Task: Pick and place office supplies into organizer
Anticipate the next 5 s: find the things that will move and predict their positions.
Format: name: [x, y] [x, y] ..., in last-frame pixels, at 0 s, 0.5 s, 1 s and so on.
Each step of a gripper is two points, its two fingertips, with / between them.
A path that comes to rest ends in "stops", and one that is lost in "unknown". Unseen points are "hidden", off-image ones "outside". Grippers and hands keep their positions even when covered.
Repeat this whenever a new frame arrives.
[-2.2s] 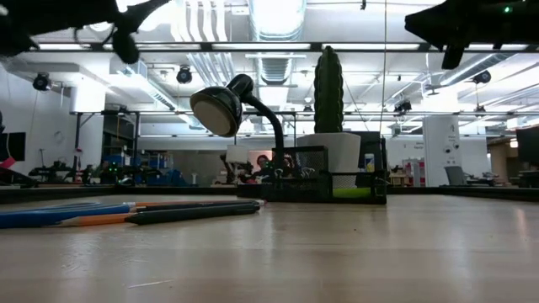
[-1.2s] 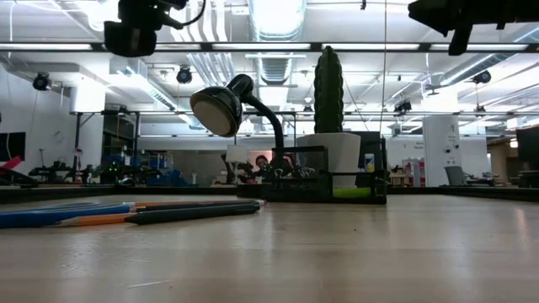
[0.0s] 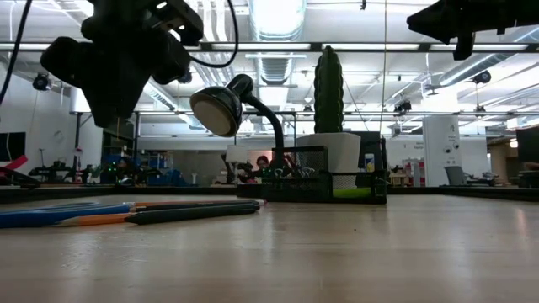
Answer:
robot's left gripper: [111, 120]/[128, 112] [96, 144]/[112, 138] [90, 153]/[105, 149] [90, 169]/[114, 162] [79, 193]/[101, 190] [77, 204]/[98, 204] [78, 213]/[95, 215] [90, 214]/[104, 215] [92, 217]/[101, 217] [92, 216]/[97, 217] [88, 213]/[93, 213]

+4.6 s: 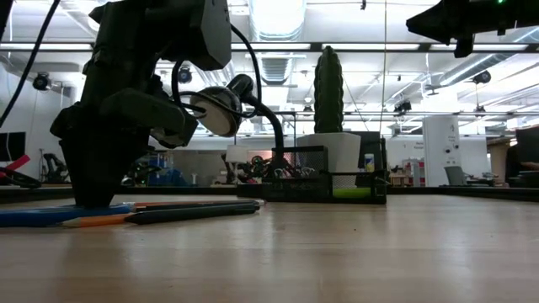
blue-handled scissors: [45, 215] [41, 212] [40, 173] [75, 122] [107, 106] [160, 106] [224, 84] [253, 74] [282, 63] [291, 63] [286, 69]
robot's left gripper: [90, 216]/[95, 216] [88, 210]/[93, 210] [100, 170]/[104, 167] [138, 100]/[141, 91] [183, 84]/[187, 75] [216, 77]/[221, 67] [260, 46]/[264, 35] [284, 28]/[287, 18] [291, 24]/[295, 16] [290, 27]/[294, 20] [283, 33]/[287, 27]

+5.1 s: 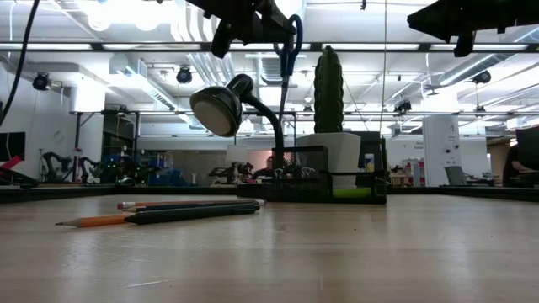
blue-handled scissors: [286, 70] [285, 64] [285, 59] [294, 65] [297, 82] [302, 94] [317, 93] [319, 93] [315, 105] [309, 114] [303, 123]
robot's left gripper: [281, 33]/[286, 28] [276, 32]/[281, 28] [270, 28]/[275, 23] [278, 34]/[283, 30] [285, 52]/[290, 48] [290, 65]/[295, 61] [303, 61]/[308, 57] [307, 62]/[310, 58] [304, 72]/[308, 68] [295, 83]/[299, 80] [288, 87]/[293, 84]

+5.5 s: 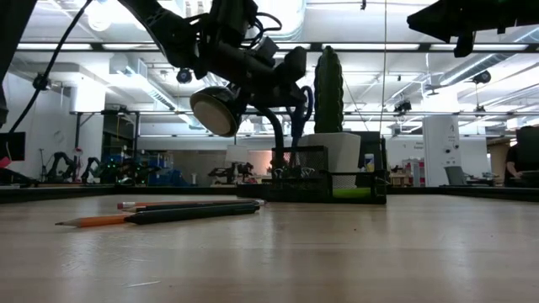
blue-handled scissors: [296, 132] [292, 139] [289, 143] [292, 145] [306, 149] [313, 151] stops
robot's left gripper: [294, 97]/[299, 94] [292, 105]/[297, 102] [289, 112]/[294, 109] [287, 114]/[294, 111] [287, 115]/[295, 110] [291, 112]/[299, 107] [306, 105]/[313, 97] [288, 125]/[295, 118] [239, 167]/[246, 162] [200, 189]/[206, 188] [196, 203]/[201, 203]

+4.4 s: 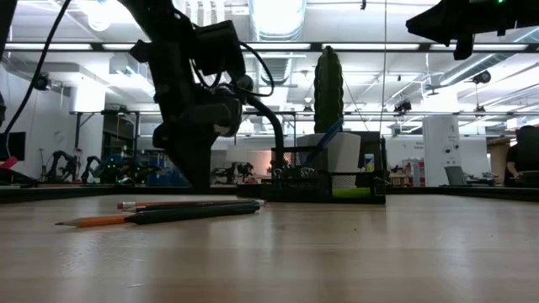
robot's left gripper: [203, 185]/[209, 183] [196, 203]/[201, 203] [195, 204]/[201, 204] [199, 204]/[199, 204] [200, 199]/[201, 199] [211, 187]/[212, 187] [217, 183]/[217, 183] [187, 193]/[191, 191] [171, 202]/[177, 200] [166, 208]/[171, 207] [166, 210]/[166, 210]

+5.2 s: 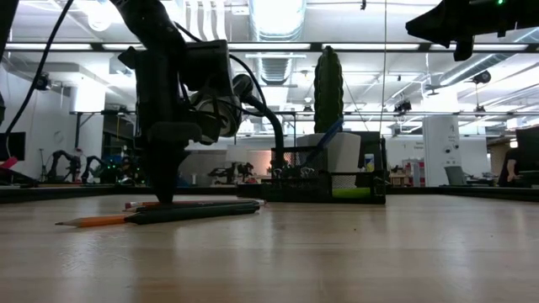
orange pencil with eraser: [195, 204] [208, 196] [238, 160] [269, 125] [291, 86] [295, 68] [296, 78] [299, 100] [300, 106] stops
robot's left gripper: [166, 210]/[166, 210] [186, 197]/[186, 197] [205, 181]/[205, 181] [252, 129]/[253, 128] [278, 96]/[279, 95] [281, 75]/[282, 75] [291, 93]/[291, 92] [291, 112]/[291, 112] [289, 116]/[290, 116] [290, 123]/[291, 123] [290, 124]/[291, 124]

